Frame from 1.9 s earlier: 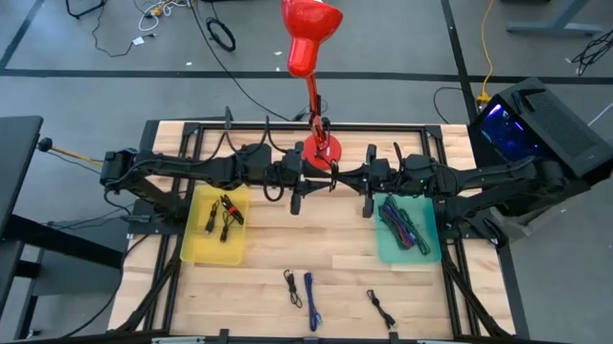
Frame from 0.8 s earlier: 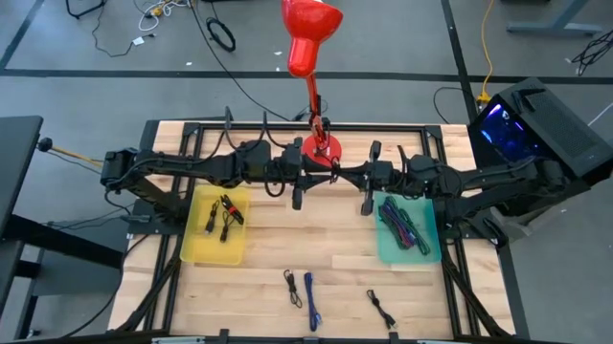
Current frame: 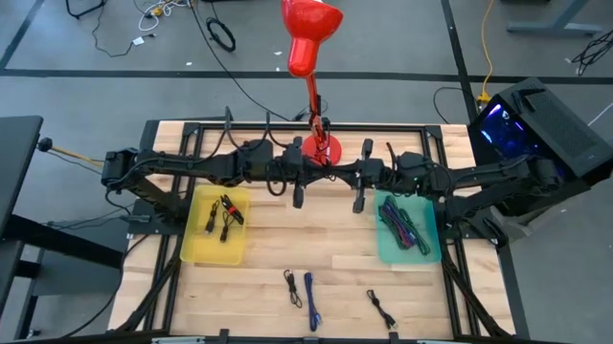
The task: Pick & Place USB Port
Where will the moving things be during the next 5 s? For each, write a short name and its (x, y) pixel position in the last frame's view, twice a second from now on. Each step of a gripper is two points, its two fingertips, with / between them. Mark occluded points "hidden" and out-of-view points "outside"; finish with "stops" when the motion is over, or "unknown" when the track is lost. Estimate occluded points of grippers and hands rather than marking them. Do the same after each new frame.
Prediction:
black coiled USB cable: (329, 171) (304, 166) (278, 160) (254, 168) (232, 196) (218, 213) (216, 216) stops
robot's left gripper: (332, 171)/(332, 171) (322, 162)/(322, 162) (281, 158)/(281, 158) (263, 167)/(263, 167) (229, 203)/(229, 203) (206, 230)/(208, 231) (225, 231)/(230, 236) (271, 252)/(270, 260) (285, 265)/(280, 272) (292, 272)/(286, 278) (294, 280)/(288, 285)
robot's right gripper: (328, 172)/(328, 171) (332, 173)/(333, 169) (352, 166)/(353, 163) (352, 165)/(353, 161) (352, 165)/(353, 162) (352, 165)/(353, 162) (351, 167)/(352, 164) (350, 164)/(351, 160) (350, 164)/(351, 160) (349, 165)/(351, 162) (345, 171)/(346, 167)

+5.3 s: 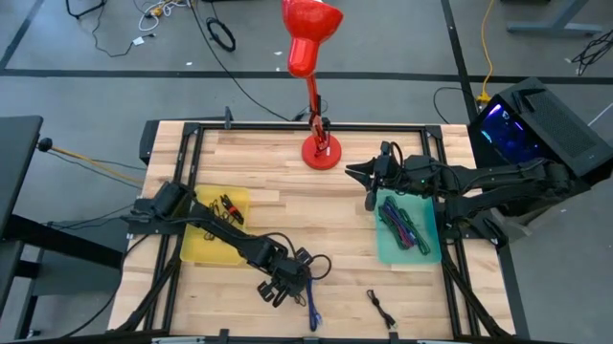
black bundled USB cable: (294, 289) (295, 288) (296, 285) (297, 282) (294, 286) (291, 287) (288, 272) hidden hidden hidden hidden
robot's left gripper: (295, 280)/(289, 286) (292, 280)/(286, 286) (290, 279)/(288, 280) (290, 277)/(290, 277) (286, 281)/(281, 288) (284, 280)/(278, 287) (281, 269)/(281, 270) (257, 228)/(257, 230) (217, 215)/(218, 215) (207, 227)/(209, 229) (215, 220)/(222, 227)
robot's right gripper: (345, 171)/(346, 167) (345, 172)/(346, 168) (345, 172)/(346, 168) (345, 172)/(346, 168) (345, 173)/(346, 169) (343, 173)/(344, 170) (343, 173)/(344, 170) (343, 174)/(344, 170) (343, 174)/(345, 171) (343, 174)/(344, 170) (339, 184)/(340, 181)

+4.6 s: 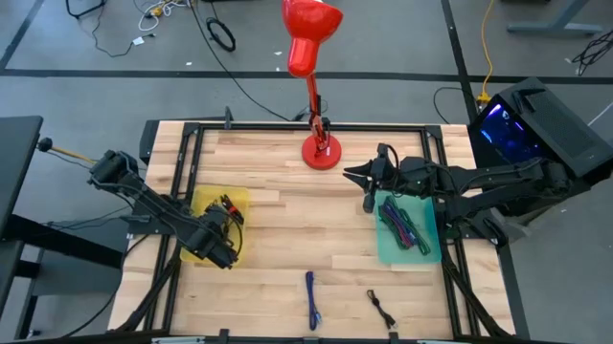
robot's left gripper: (205, 228)/(208, 230) (227, 219)/(234, 227) (275, 228)/(280, 239) (282, 243)/(285, 255) (310, 270)/(308, 282) (316, 267)/(315, 279) (288, 267)/(289, 279) stops
robot's right gripper: (343, 174)/(344, 170) (337, 187)/(338, 184) (319, 207)/(320, 204) (321, 239)/(320, 235) (337, 282)/(336, 278) (335, 285)/(334, 281) (321, 298)/(321, 294) (313, 279)/(313, 270) (311, 275)/(311, 262) (310, 277)/(310, 265) (311, 280)/(311, 268)

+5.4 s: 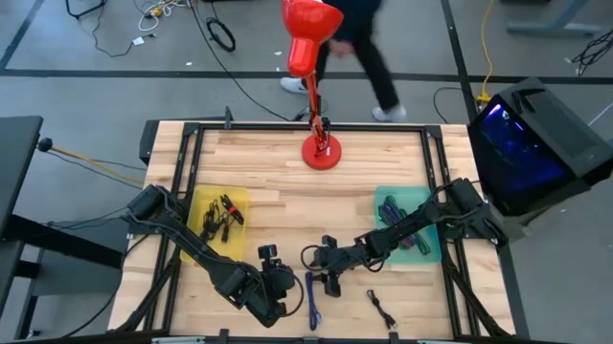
blue bundled cable: (312, 300) (312, 301) (308, 300) (328, 272) (360, 238) (397, 220) (407, 221) stops
robot's right gripper: (310, 279)/(310, 267) (308, 281)/(308, 269) (308, 275)/(308, 274) (315, 256)/(315, 256) (367, 221)/(367, 221) (405, 200)/(405, 200) (419, 202)/(419, 202) (412, 206)/(416, 200) (388, 237)/(392, 227) (381, 301)/(383, 292) (378, 302)/(381, 293)

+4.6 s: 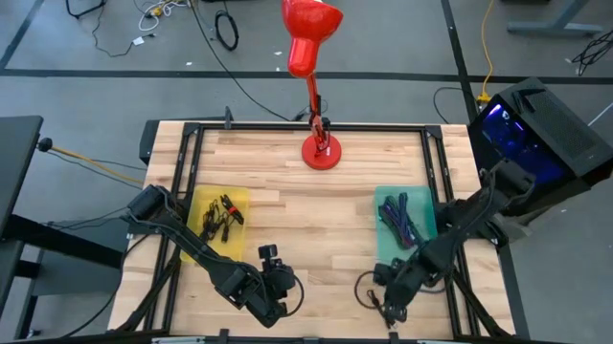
black cable with silver plug: (381, 310) (381, 310) (381, 310) (381, 310) (379, 310) (345, 286) (315, 257) (311, 241) (315, 248) (322, 256) (328, 264)
robot's left gripper: (291, 268)/(293, 279) (291, 268)/(293, 279) (291, 267)/(293, 279) (291, 267)/(293, 279) (291, 268)/(293, 279) (291, 267)/(293, 279) (290, 262)/(293, 273) (273, 248)/(280, 259) (279, 256)/(286, 265) (318, 267)/(322, 277) (320, 263)/(325, 275)
robot's right gripper: (383, 306)/(385, 297) (378, 302)/(381, 293) (375, 302)/(377, 294) (374, 304)/(376, 296) (370, 303)/(370, 303) (340, 285)/(340, 285) (304, 241)/(304, 241) (307, 232)/(307, 232) (311, 237)/(311, 237) (316, 251)/(316, 251) (327, 258)/(327, 258)

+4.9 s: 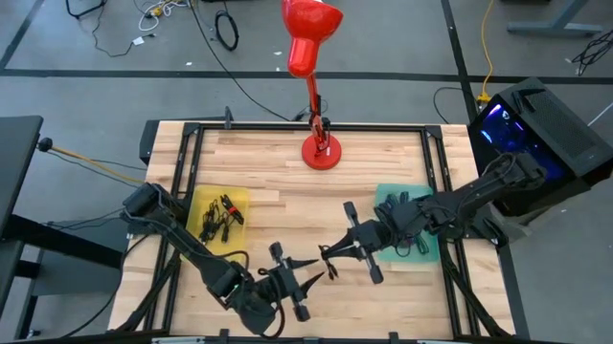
black cable with silver plug: (328, 263) (329, 268) (330, 273) (328, 273) (286, 249) (231, 220) (222, 213) (220, 212) stops
robot's left gripper: (318, 260)/(323, 271) (327, 265)/(331, 278) (328, 262)/(333, 275) (335, 269)/(338, 282) (310, 249)/(311, 251) (248, 217)/(249, 218) (211, 217)/(212, 217) (215, 213)/(217, 214) (218, 210)/(224, 213) (240, 200)/(249, 206) (300, 209)/(303, 220)
robot's right gripper: (326, 256)/(326, 256) (323, 264)/(323, 264) (328, 273)/(328, 273) (327, 275)/(327, 275) (329, 259)/(328, 254) (334, 233)/(334, 225) (334, 230)/(334, 223) (332, 229)/(332, 222) (332, 230)/(332, 223) (333, 230)/(333, 223) (314, 215)/(315, 208)

